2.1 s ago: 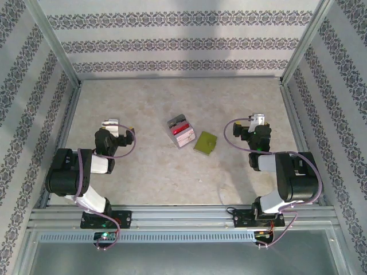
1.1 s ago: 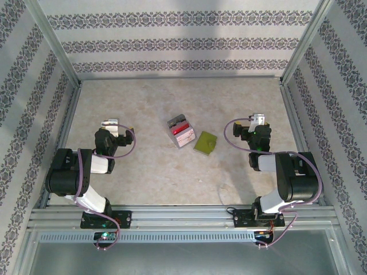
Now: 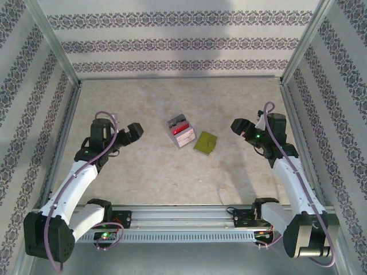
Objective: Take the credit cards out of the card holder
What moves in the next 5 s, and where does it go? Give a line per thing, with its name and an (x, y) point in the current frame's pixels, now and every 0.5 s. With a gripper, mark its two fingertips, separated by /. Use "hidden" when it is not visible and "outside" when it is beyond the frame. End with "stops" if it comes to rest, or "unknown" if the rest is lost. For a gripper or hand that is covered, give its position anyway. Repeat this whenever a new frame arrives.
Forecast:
green card holder: (205, 143) (205, 143) (205, 143) (205, 143) (205, 143) (202, 140) (198, 131) (194, 122) (191, 118) (187, 118) (181, 123)
robot's left gripper: (125, 136)/(141, 128) (153, 150)/(166, 144) (153, 148)/(166, 142) (152, 147)/(165, 141) (150, 148)/(164, 142) (149, 138)/(164, 134) (159, 130)/(170, 129) (170, 125)/(178, 126) (183, 120)/(188, 123) (184, 121)/(184, 121) (178, 126)/(178, 126)
robot's right gripper: (233, 124)/(243, 131) (216, 138)/(224, 145) (215, 134)/(219, 138) (214, 136)/(217, 138) (214, 137)/(214, 137) (213, 127)/(213, 127) (214, 118)/(214, 118) (207, 106)/(207, 106) (196, 106)/(196, 106) (199, 103)/(199, 103) (214, 106)/(219, 111)

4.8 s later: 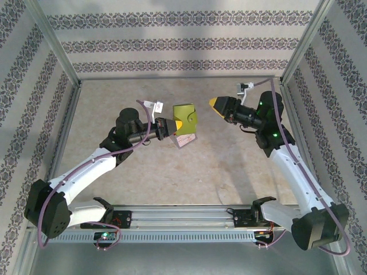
green card holder: (185, 119) (177, 128) (180, 142) (182, 150) (184, 151) (185, 152) (184, 153) (184, 154) (184, 154) (185, 153) (186, 151)
robot's left gripper: (181, 123)/(181, 123) (173, 131)/(173, 131) (175, 147)/(176, 147) (179, 152)/(180, 152) (181, 154)/(182, 154) stops
robot's right gripper: (209, 102)/(212, 106) (217, 116)/(227, 121) (207, 137)/(218, 140) (191, 150)/(200, 153) (186, 153)/(194, 155) (187, 153)/(194, 154) (187, 153)/(193, 154) (188, 154)/(192, 154) (190, 153)/(190, 153) (194, 153)/(194, 153) (202, 151)/(203, 152)

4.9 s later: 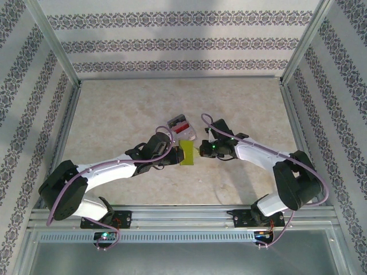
green card holder: (187, 152) (182, 143) (183, 133) (186, 132) (188, 132) (189, 131) (189, 131) (187, 133) (186, 145) (185, 152) (185, 157)
robot's left gripper: (183, 155)/(184, 155) (178, 147)/(179, 146) (178, 137)/(179, 137) (182, 136)/(182, 136) (184, 136)/(184, 136) (185, 134)/(185, 135) (186, 134)/(186, 135) (185, 133)/(187, 134) (178, 145)/(184, 145) (174, 155)/(181, 154) (167, 156)/(177, 155)
robot's right gripper: (202, 152)/(202, 152) (207, 141)/(216, 144) (201, 137)/(208, 137) (197, 134)/(203, 133) (199, 132)/(204, 131) (198, 128)/(201, 127) (198, 129)/(199, 128) (198, 129)/(198, 129) (195, 142)/(195, 142) (194, 154)/(194, 154) (195, 154)/(195, 155)

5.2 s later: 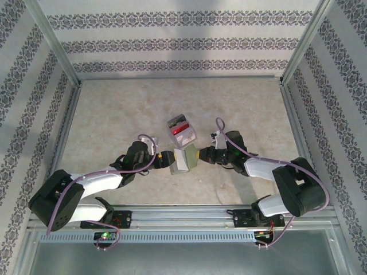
robot's left gripper: (165, 157)/(175, 156) (165, 158)/(172, 157) (171, 160)/(177, 158) (173, 161)/(178, 160) (180, 156)/(185, 155) (193, 157)/(198, 156) (198, 161)/(203, 160) (199, 155)/(204, 154) (169, 148)/(175, 146) (170, 158)/(176, 155) (173, 158)/(178, 156)
robot's right gripper: (196, 155)/(197, 155) (203, 160)/(203, 160) (204, 162)/(204, 162) (204, 162)/(204, 162) (204, 163)/(204, 163) (201, 162)/(205, 163) (211, 151)/(216, 153) (212, 154)/(213, 155) (196, 157)/(196, 157) (196, 163)/(196, 163) (196, 163)/(196, 163)

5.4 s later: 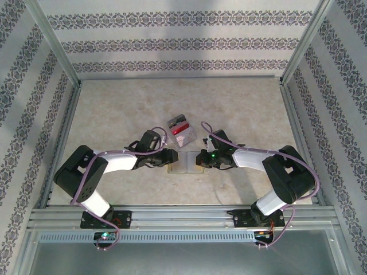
robot's left gripper: (173, 161)/(179, 159) (180, 161)/(186, 159) (190, 159)/(195, 158) (199, 157)/(204, 156) (208, 154)/(213, 153) (179, 145)/(185, 144) (164, 158)/(169, 156) (174, 160)/(176, 159) (177, 158)/(179, 157) (176, 160)/(178, 160) (174, 161)/(176, 160)
robot's right gripper: (197, 163)/(197, 163) (197, 163)/(197, 163) (199, 159)/(199, 159) (213, 153)/(214, 153) (217, 157)/(217, 157) (209, 155)/(209, 155) (195, 160)/(195, 160) (199, 165)/(199, 165) stops

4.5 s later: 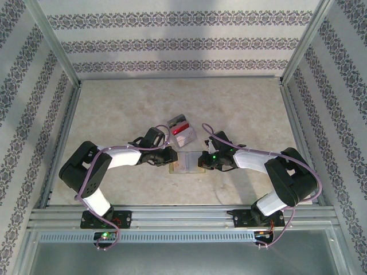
robot's right gripper: (199, 165)/(199, 165) (199, 165)/(199, 165) (199, 165)/(199, 165) (199, 165)/(199, 165) (199, 165)/(199, 165) (199, 165)/(199, 165) (198, 164)/(198, 164) (191, 155)/(194, 156) (185, 161)/(188, 162) (182, 162)/(186, 163) (182, 162)/(185, 163)

